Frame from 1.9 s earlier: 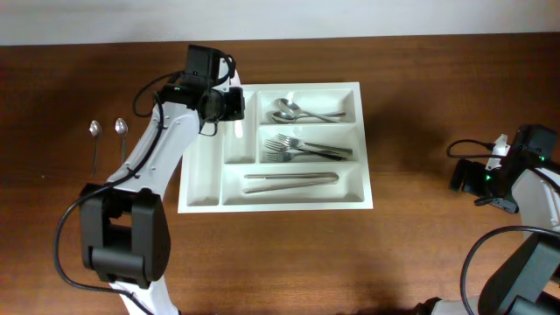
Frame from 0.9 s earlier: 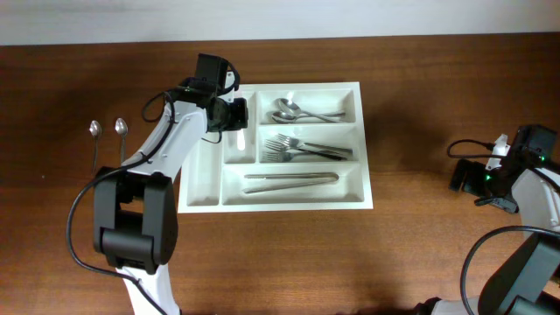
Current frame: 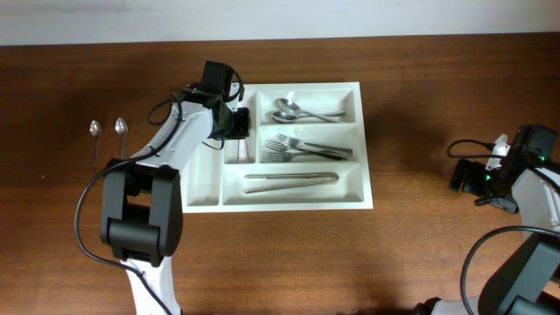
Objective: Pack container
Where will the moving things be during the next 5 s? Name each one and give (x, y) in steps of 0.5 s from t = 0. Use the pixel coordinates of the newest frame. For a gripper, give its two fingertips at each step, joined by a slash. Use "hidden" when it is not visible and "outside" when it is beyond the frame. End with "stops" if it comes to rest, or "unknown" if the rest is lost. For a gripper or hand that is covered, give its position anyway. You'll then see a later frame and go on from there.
robot's left gripper: (237, 132)/(245, 132) (231, 96)/(248, 97) (157, 79)/(195, 74) (87, 107)/(132, 102) (92, 130)/(133, 129) (104, 138)/(138, 136) (111, 148)/(144, 146) stops

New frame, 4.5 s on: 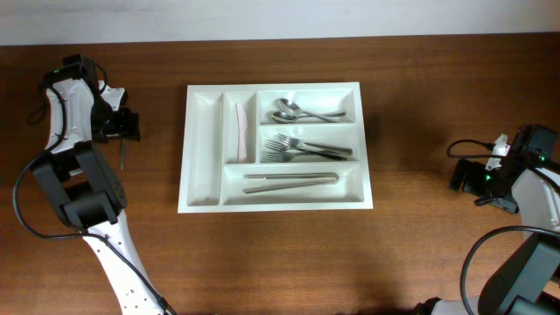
robot's left gripper: (110, 142)/(140, 140) (111, 146)/(141, 144) (113, 144)/(136, 142) (118, 142)/(131, 141) (121, 141)/(127, 141) (123, 141)/(126, 141) (126, 140)/(128, 140) (128, 138)/(128, 138) (127, 132)/(127, 131) (118, 131)/(135, 130) (118, 130)/(135, 129)

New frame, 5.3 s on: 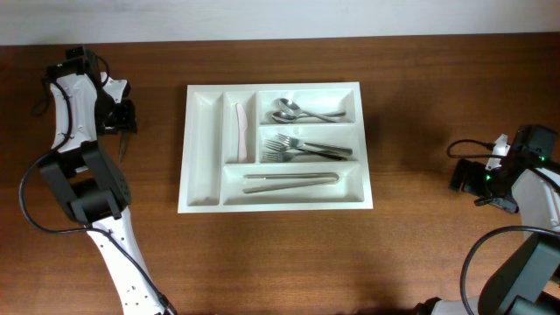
small metal spoon: (126, 139) (126, 139) (125, 140) (126, 139) (127, 138) (128, 136) (127, 133) (128, 129) (157, 113) (205, 112) (209, 118)
robot's left gripper: (119, 132)/(137, 131) (120, 132)/(137, 131) (122, 135)/(138, 134) (126, 134)/(135, 134) (127, 134)/(134, 133) (128, 134)/(133, 134) (131, 135)/(131, 135) (129, 127)/(129, 127) (158, 110)/(158, 110) (222, 109)/(222, 109) (207, 110)/(207, 110)

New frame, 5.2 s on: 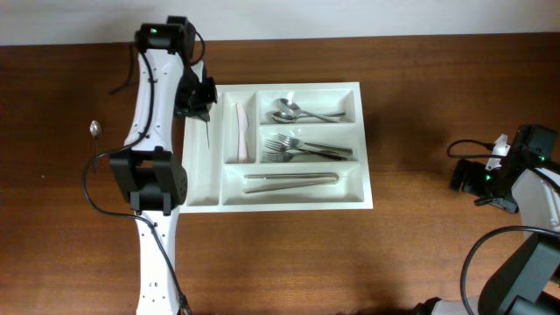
small metal spoon: (207, 122) (208, 127) (206, 132) (206, 136) (207, 140) stops
robot's left gripper: (209, 120)/(209, 120) (212, 126)/(212, 126) (209, 132)/(209, 132) (208, 133)/(210, 133) (201, 127)/(213, 125) (117, 97)/(143, 89) (64, 117)/(93, 108) (69, 138)/(98, 134) (79, 152)/(106, 151) (83, 157)/(109, 155) (81, 149)/(106, 148)

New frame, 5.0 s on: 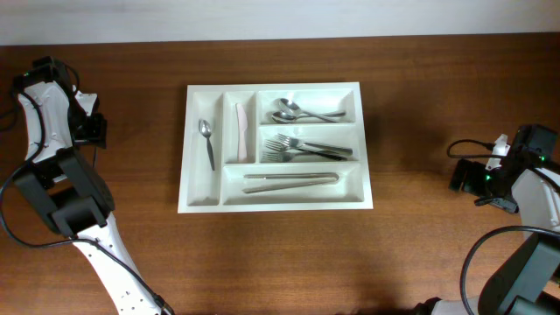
robot's left gripper: (81, 149)/(106, 148) (80, 140)/(104, 139) (82, 136)/(106, 135) (89, 139)/(113, 137) (92, 142)/(115, 140) (94, 144)/(109, 143) (94, 145)/(104, 144) (97, 144)/(101, 144) (98, 144)/(99, 144) (98, 144)/(98, 144) (84, 145)/(107, 143)

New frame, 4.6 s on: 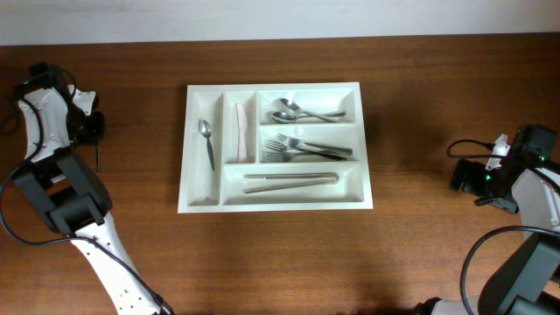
small metal spoon: (96, 145) (94, 145) (93, 145) (94, 145) (94, 145) (94, 145) (98, 143) (103, 140) (117, 131) (159, 125) (204, 124)
robot's left gripper: (98, 144)/(98, 144) (84, 145)/(107, 142) (86, 138)/(103, 136) (88, 135)/(100, 134) (89, 134)/(98, 133) (89, 133)/(98, 132) (95, 132)/(103, 131) (101, 137)/(110, 135) (112, 118)/(120, 117) (152, 109)/(161, 109) (207, 113)/(216, 113)

